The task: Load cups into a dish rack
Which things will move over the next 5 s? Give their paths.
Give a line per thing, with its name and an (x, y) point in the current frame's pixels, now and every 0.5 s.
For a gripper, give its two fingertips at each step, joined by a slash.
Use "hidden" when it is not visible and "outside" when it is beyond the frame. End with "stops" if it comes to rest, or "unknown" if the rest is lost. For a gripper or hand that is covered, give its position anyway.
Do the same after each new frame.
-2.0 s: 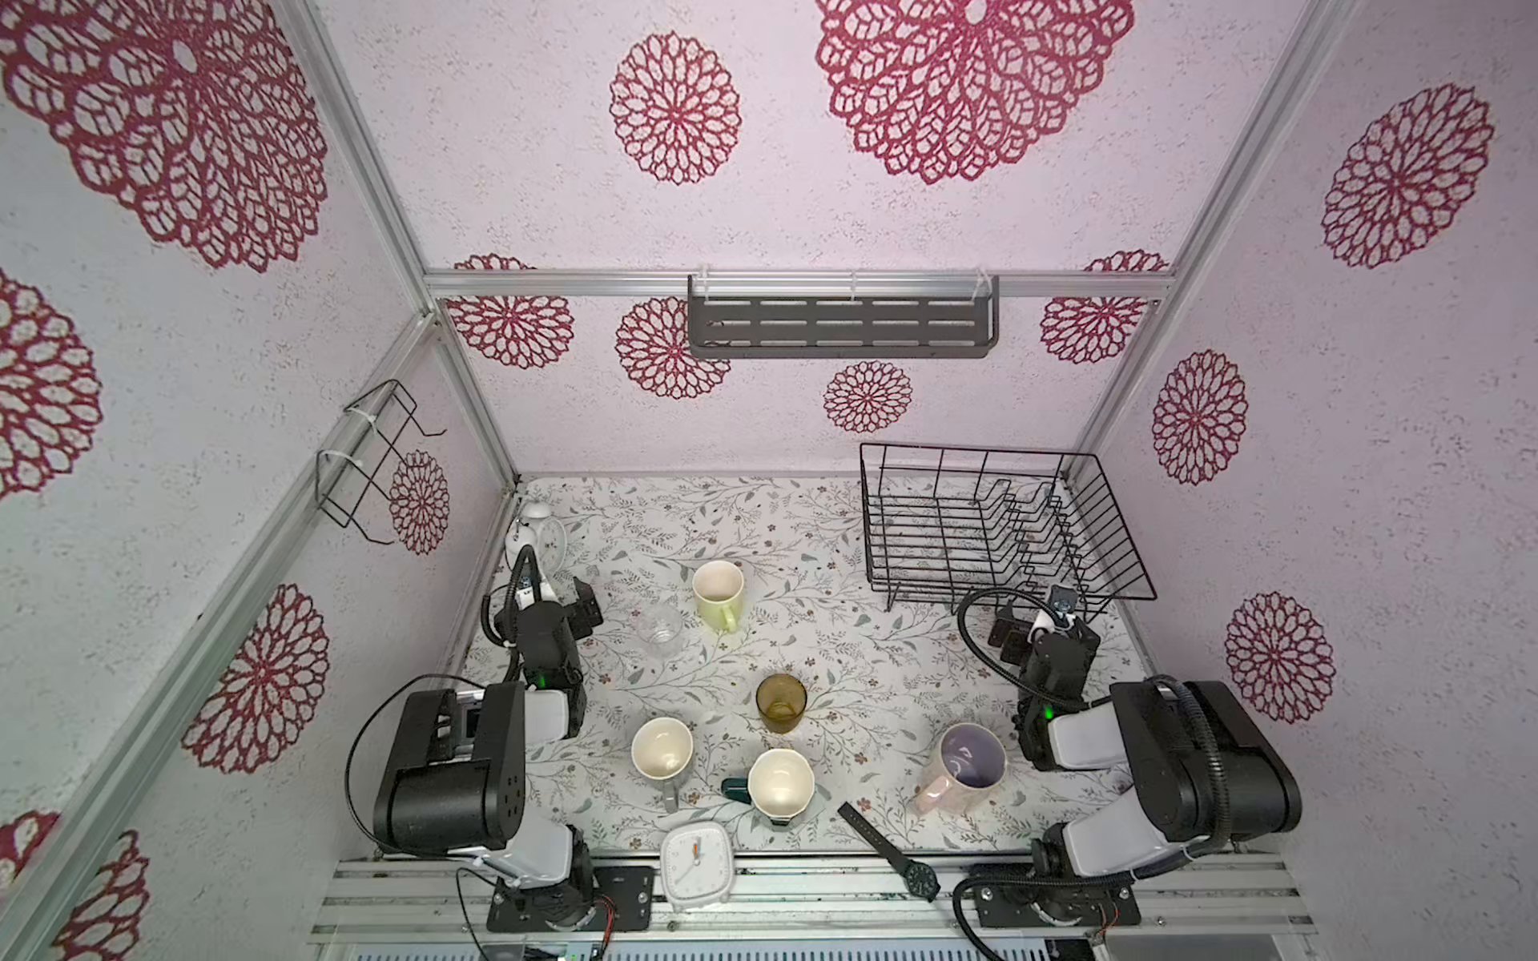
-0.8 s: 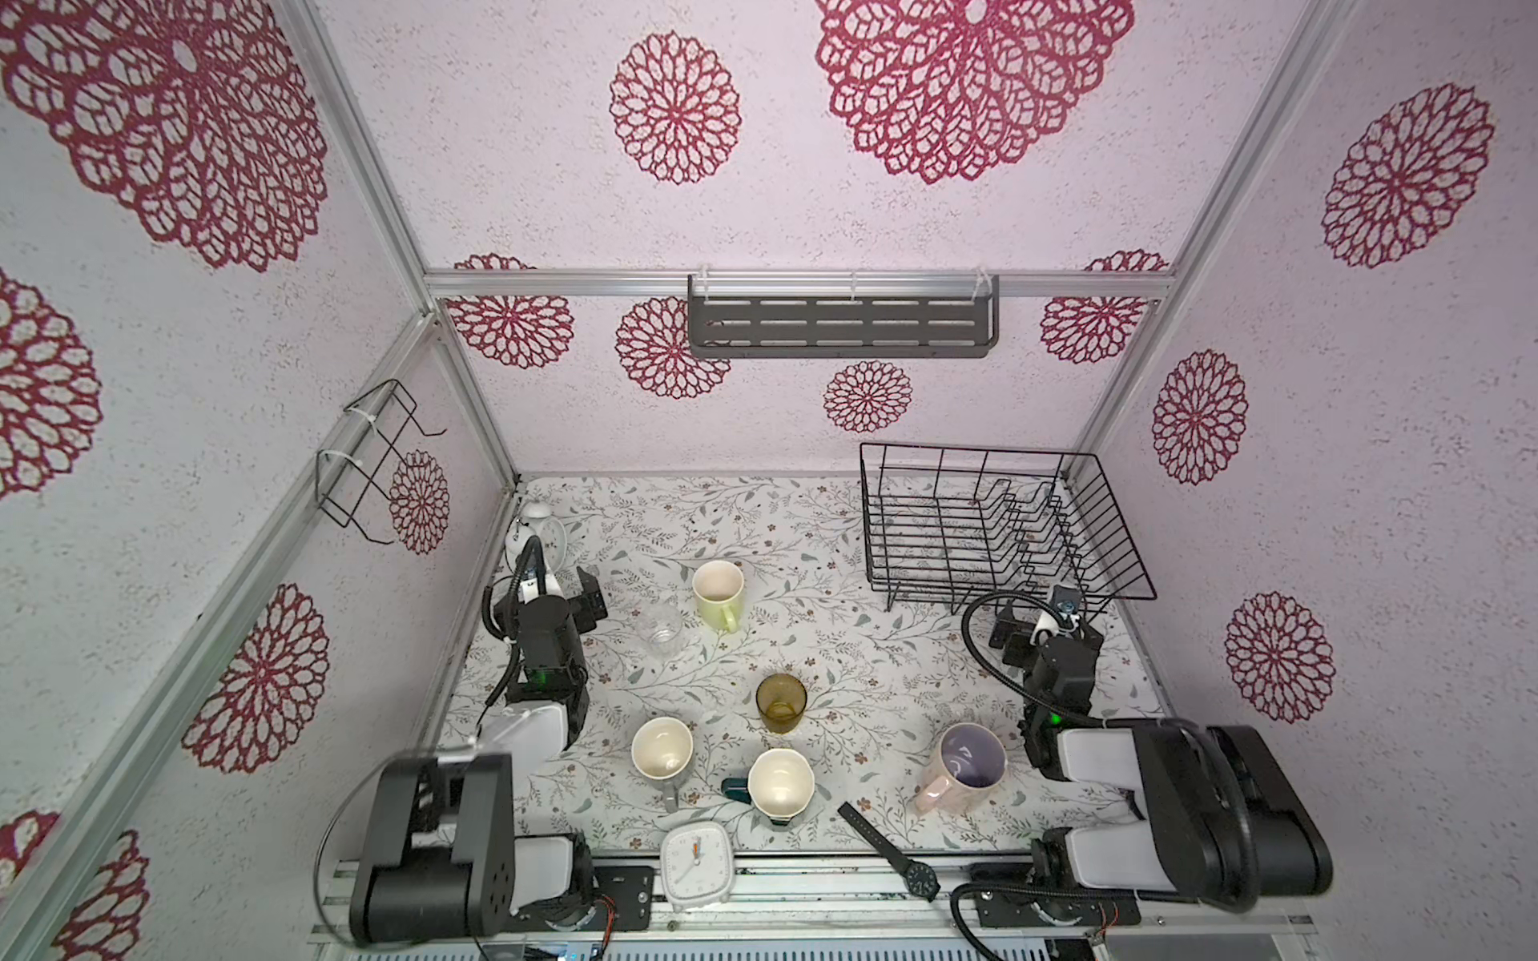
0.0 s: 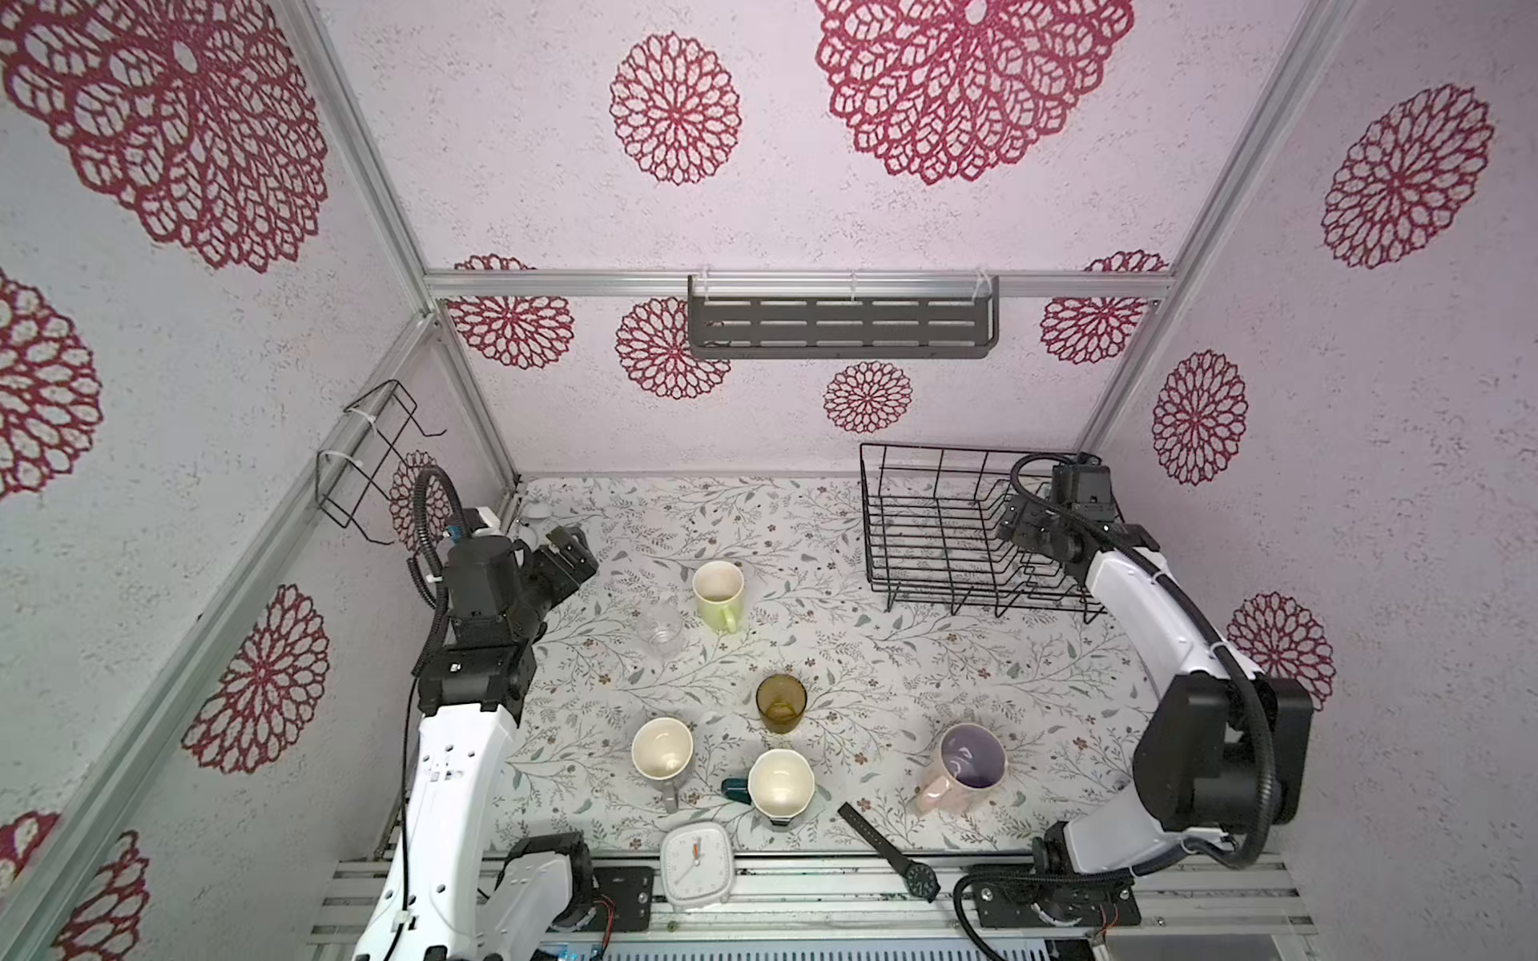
black wire dish rack: (997, 526) (997, 526) (990, 527) (943, 532) (881, 549) stops
light green mug: (719, 596) (719, 596) (719, 596) (719, 596) (719, 596) (717, 595) (711, 592) (709, 591) (709, 591) (707, 590) (692, 580)
robot's left gripper: (529, 572)/(580, 532) (545, 581)/(600, 544) (548, 589)/(604, 555) (564, 596)/(617, 560) (575, 601)/(627, 564) (599, 609)/(650, 575) (610, 595)/(663, 565) (640, 599)/(689, 576) (657, 590)/(695, 575) (688, 586)/(697, 583) (663, 587)/(668, 586)
robot's right gripper: (1013, 519)/(1070, 541) (1007, 558)/(1056, 562) (997, 571)/(1023, 571) (951, 576)/(972, 575) (904, 591)/(926, 589) (886, 596)/(912, 596) (876, 595)/(910, 593) (904, 577)/(945, 574) (912, 572)/(954, 569) stops

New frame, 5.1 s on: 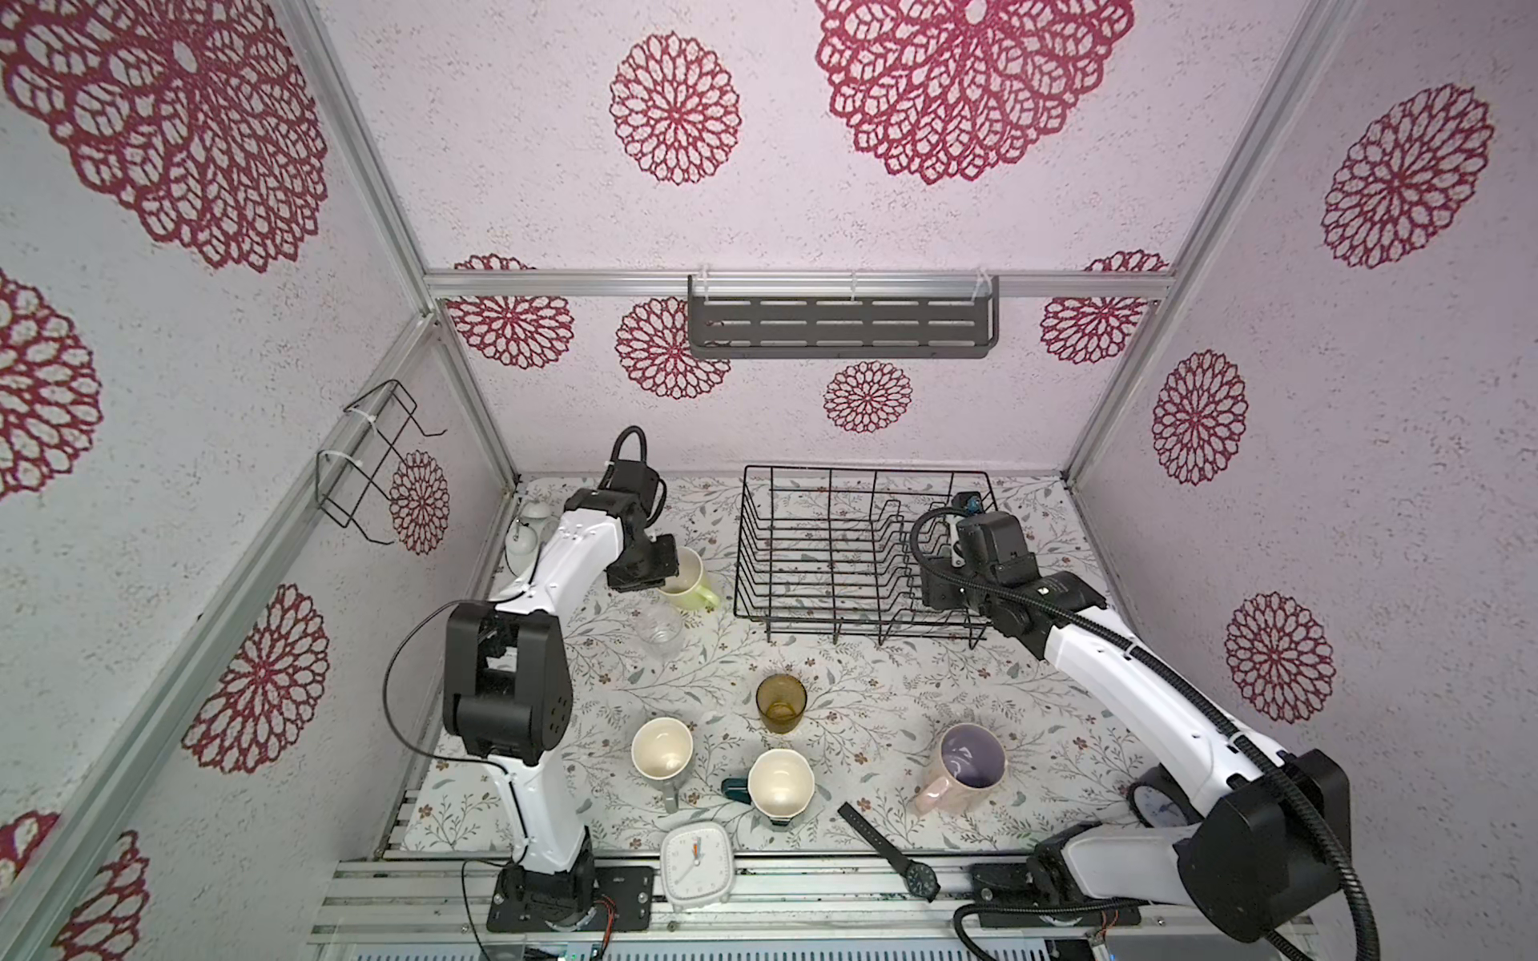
light green mug: (690, 579) (711, 519) (771, 524) (786, 515) (788, 512) (788, 507) (813, 509) (846, 534) (855, 538) (856, 529) (851, 522)
robot's left gripper: (657, 582)/(662, 581) (680, 510)/(685, 510) (738, 509)/(742, 510) (753, 503)/(757, 505) (754, 505)/(758, 506) (753, 500)/(763, 503) (720, 508)/(772, 521) (702, 544)/(759, 543) (702, 576)/(758, 570) (718, 601)/(747, 599) (708, 616)/(734, 617)
robot's right gripper: (922, 572)/(966, 570) (868, 564)/(897, 558) (801, 591)/(807, 580) (790, 570)/(784, 570) (780, 551)/(773, 556) (778, 551)/(775, 554) (799, 548)/(799, 551) (844, 572)/(849, 573) (865, 564)/(872, 563) (869, 556)/(877, 555) (864, 550)/(872, 549)

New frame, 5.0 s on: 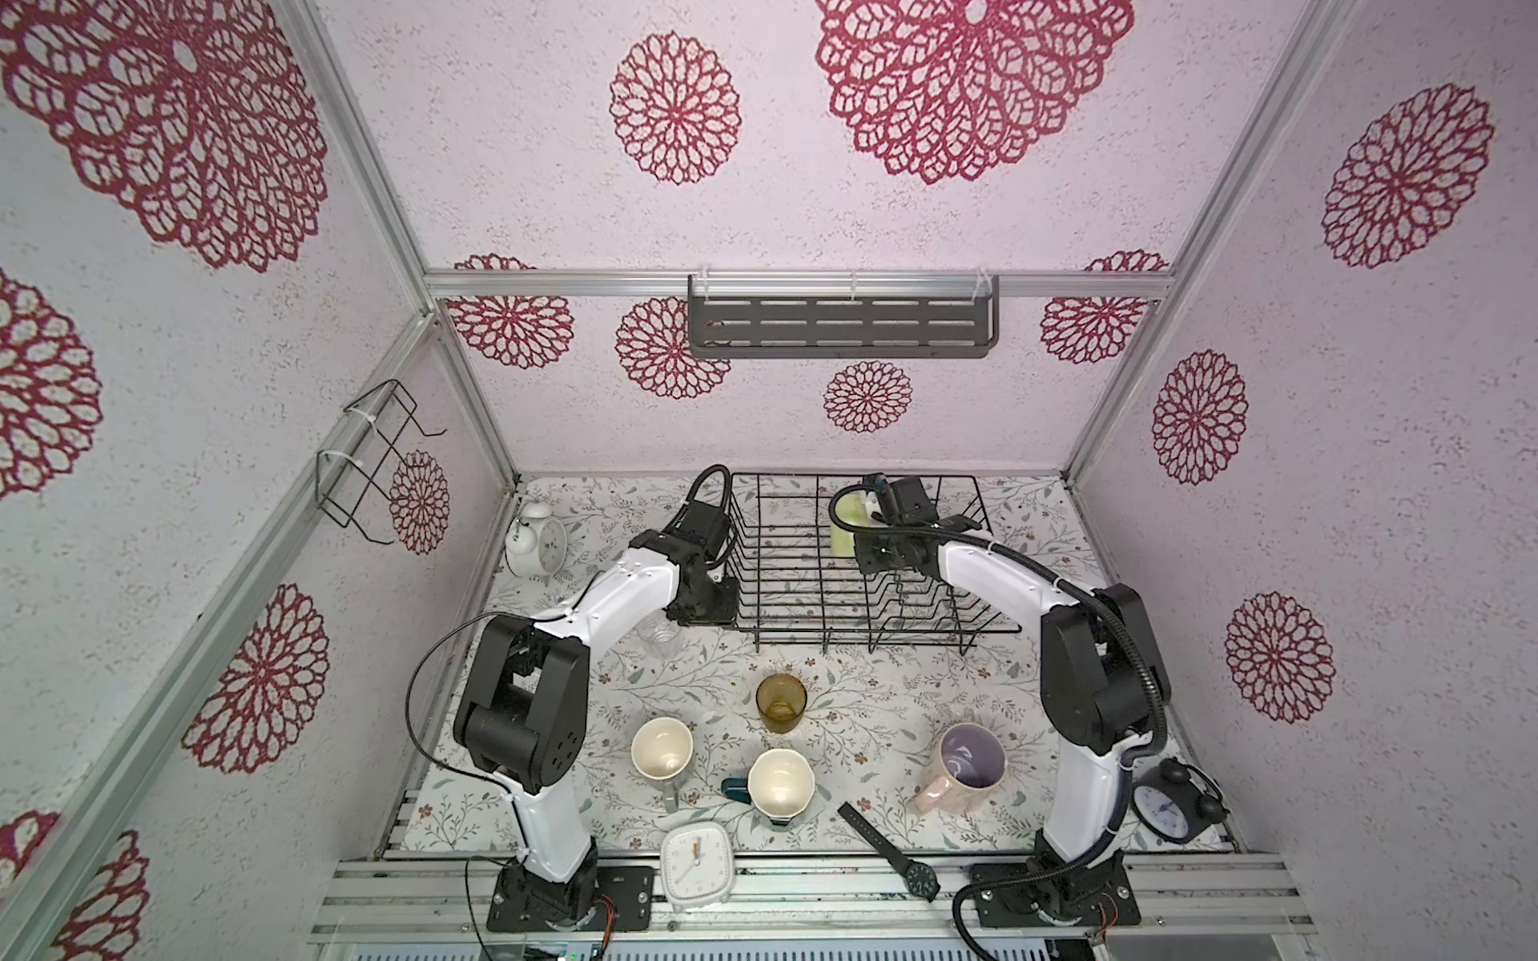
clear glass cup: (661, 627) (661, 627) (661, 627) (661, 627) (661, 627) (661, 627) (661, 627) (661, 627) (661, 627) (661, 620) (663, 584)
robot's left gripper: (707, 618)/(733, 618) (681, 620)/(725, 623) (673, 594)/(722, 593) (672, 592)/(721, 590) (672, 593)/(722, 590) (649, 608)/(702, 603) (594, 648)/(642, 633) (602, 632)/(639, 614) (616, 640)/(644, 627) (634, 643)/(638, 640) (642, 602)/(646, 600)
robot's right gripper: (863, 549)/(870, 548) (847, 532)/(855, 531) (840, 533)/(847, 531) (841, 548)/(853, 545) (840, 548)/(856, 545) (840, 530)/(872, 524) (884, 540)/(945, 534) (923, 582)/(989, 577) (924, 577)/(985, 573) (914, 569)/(965, 567) (891, 571)/(940, 565)

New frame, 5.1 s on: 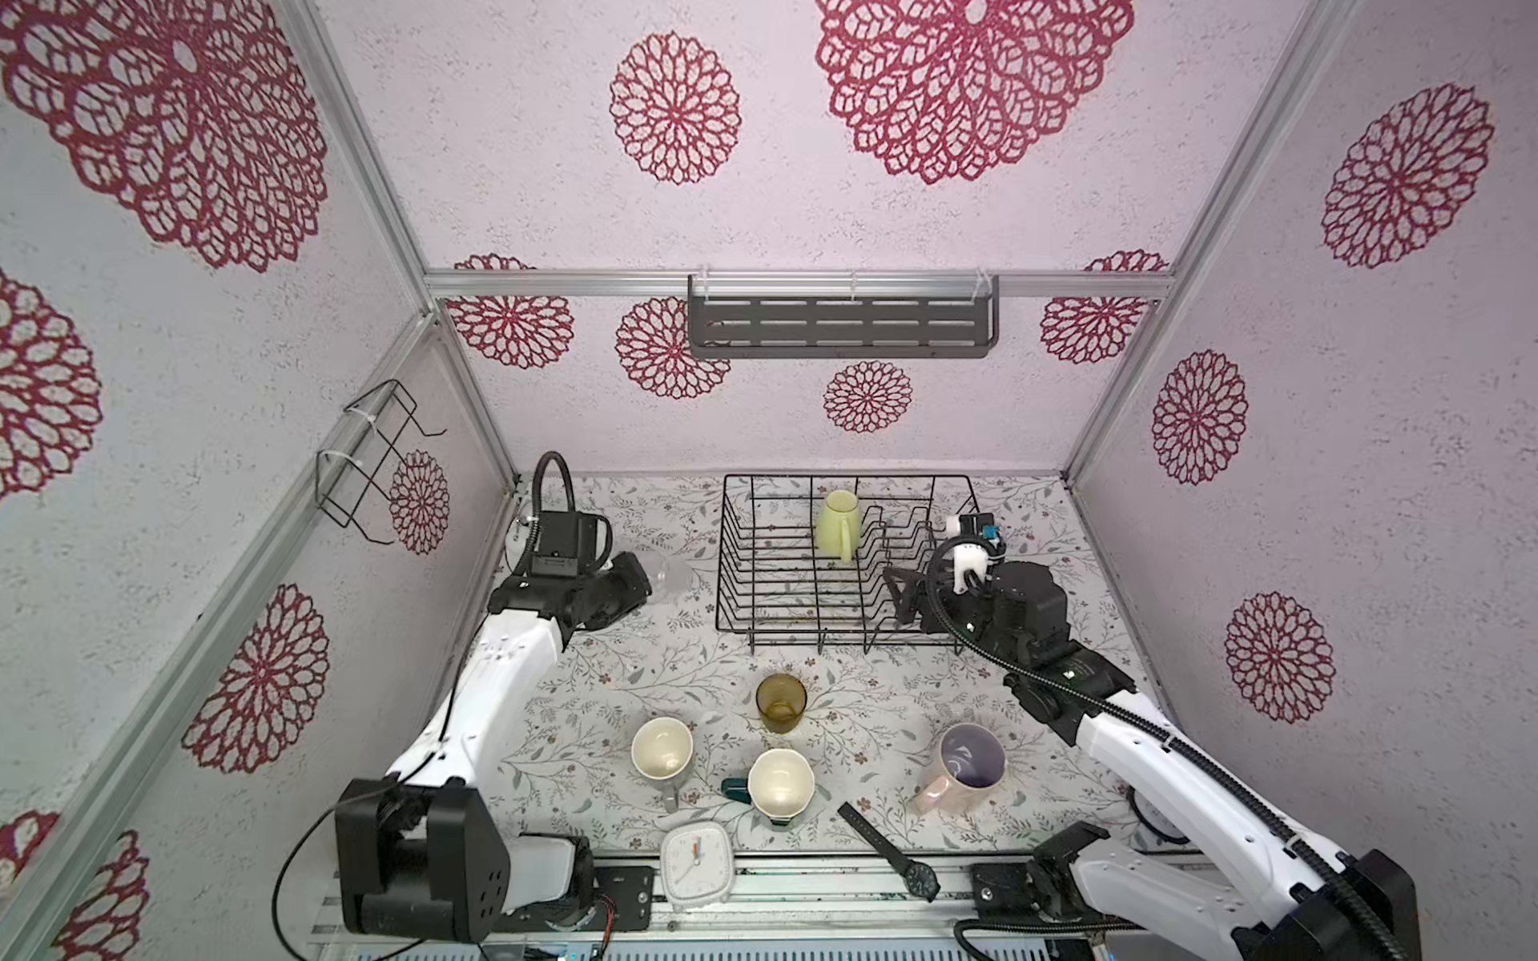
clear glass cup: (663, 579) (734, 549) (765, 540) (776, 552) (784, 564) (786, 565) (791, 581) (805, 583) (821, 578) stops
robot's left gripper: (645, 587)/(649, 585) (733, 543)/(735, 542) (758, 534)/(760, 534) (777, 550)/(779, 550) (786, 563)/(787, 564) (776, 555)/(786, 560) (696, 550)/(722, 547) (625, 555)/(665, 542) (593, 580)/(650, 556) stops
robot's right gripper: (883, 572)/(932, 564) (843, 576)/(871, 556) (813, 555)/(807, 569) (795, 549)/(780, 568) (786, 550)/(773, 571) (782, 547)/(773, 568) (788, 550)/(786, 571) (795, 552)/(822, 561) (820, 579)/(856, 575) (825, 567)/(861, 558) (827, 570)/(863, 558)

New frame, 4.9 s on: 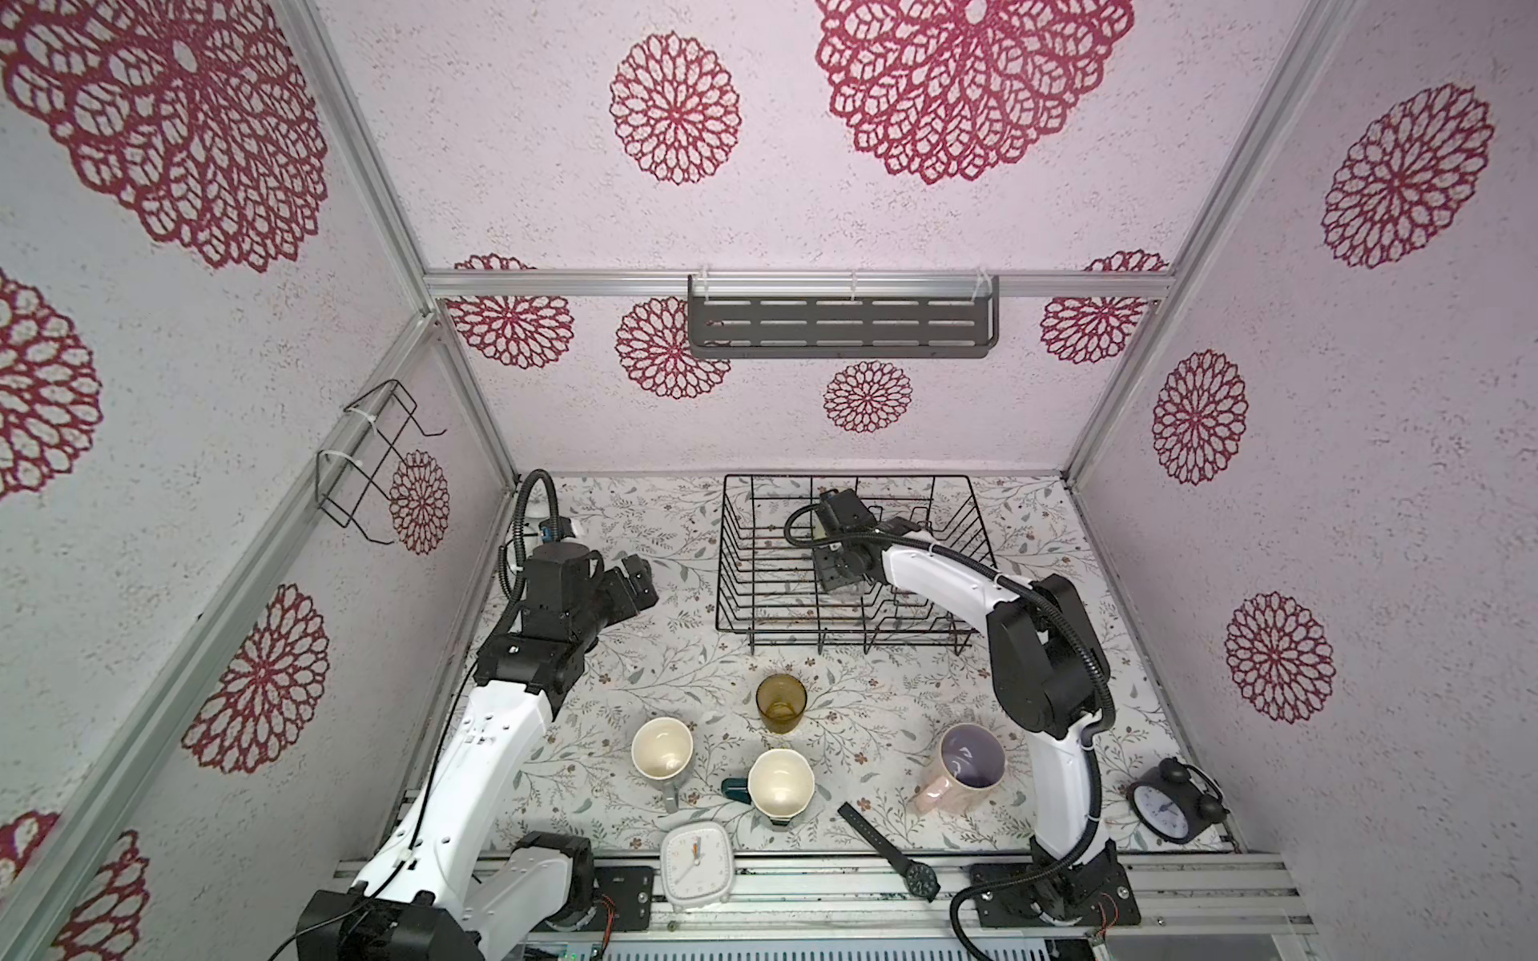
robot's left gripper: (588, 589)/(646, 566) (589, 592)/(647, 568) (591, 590)/(648, 566) (595, 580)/(651, 555) (593, 582)/(647, 556) (600, 588)/(653, 562) (617, 623)/(670, 592) (623, 682)/(676, 650) (611, 758)/(659, 730) (625, 774)/(660, 753) (647, 754)/(653, 751)
robot's right gripper: (827, 569)/(862, 558) (825, 569)/(870, 555) (828, 575)/(870, 563) (832, 575)/(867, 565) (828, 567)/(864, 557) (825, 572)/(866, 561) (835, 546)/(890, 534) (864, 564)/(922, 550) stops

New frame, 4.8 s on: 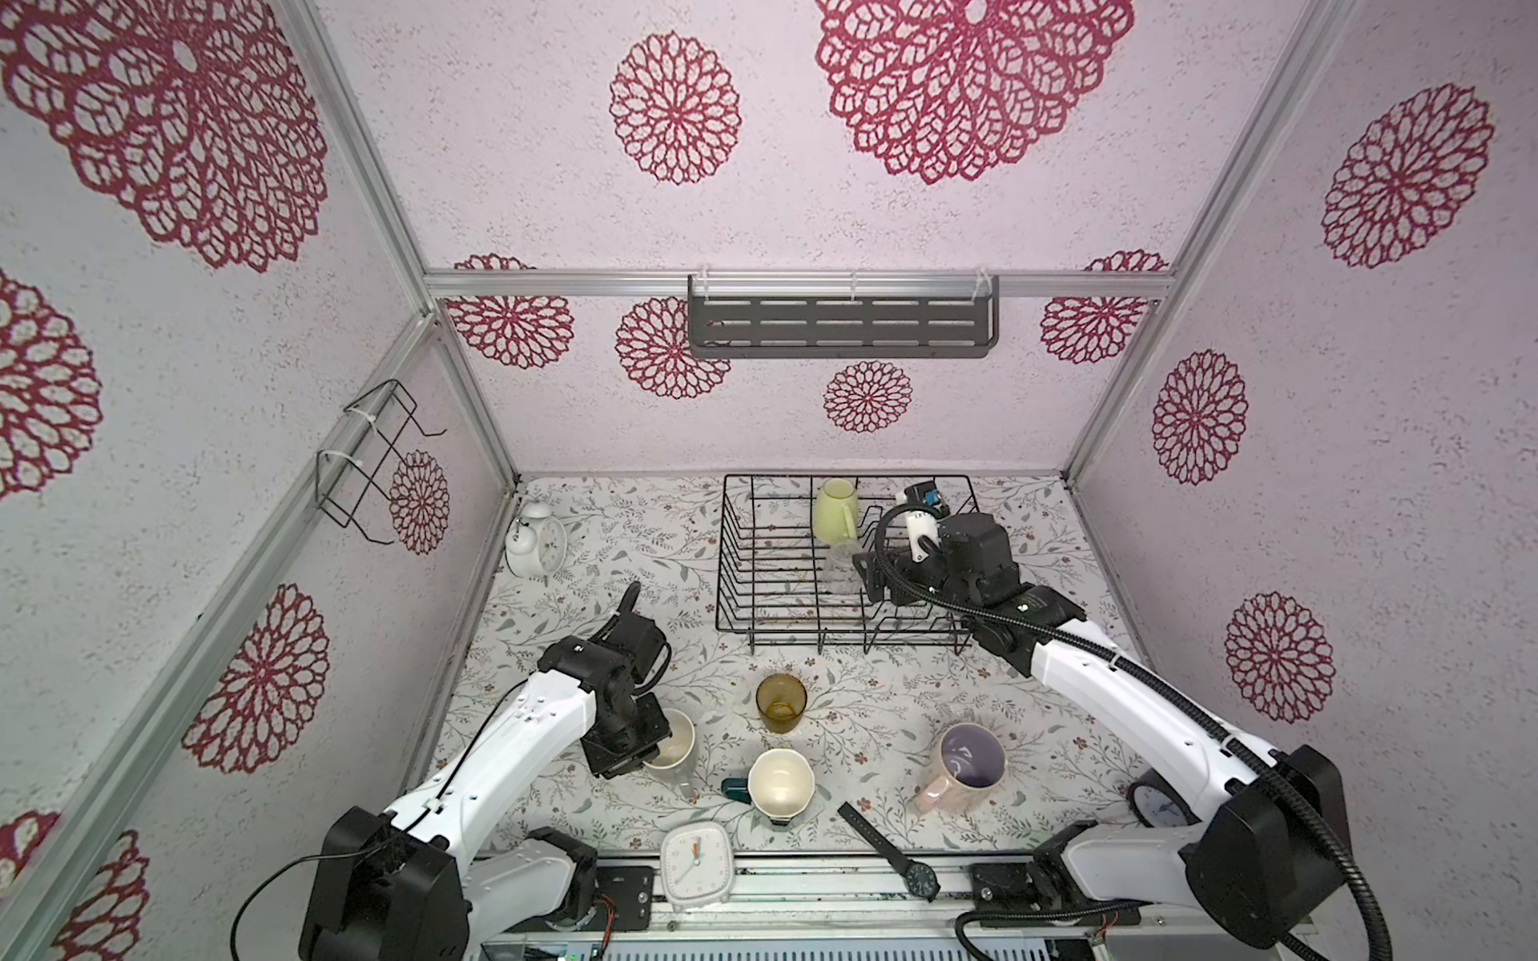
grey mug with cream interior: (668, 745) (673, 687) (711, 581) (762, 515) (785, 498) (791, 496) (794, 496) (794, 495) (807, 501) (823, 529) (825, 561)
robot's left gripper: (641, 766)/(650, 761) (643, 704)/(648, 702) (673, 581)/(678, 580) (749, 519)/(752, 517) (768, 505)/(770, 503) (774, 511)/(776, 509) (775, 511)/(777, 509) (776, 511)/(777, 509) (768, 521)/(783, 504) (688, 547)/(721, 522) (657, 566)/(702, 541)
robot's right gripper: (856, 558)/(910, 545) (851, 551)/(905, 537) (813, 568)/(842, 557) (807, 586)/(813, 582) (803, 554)/(796, 554) (785, 545)/(780, 545) (784, 542)/(777, 542) (783, 544)/(780, 545) (789, 548)/(787, 549) (822, 559)/(827, 557) (847, 592)/(853, 587)

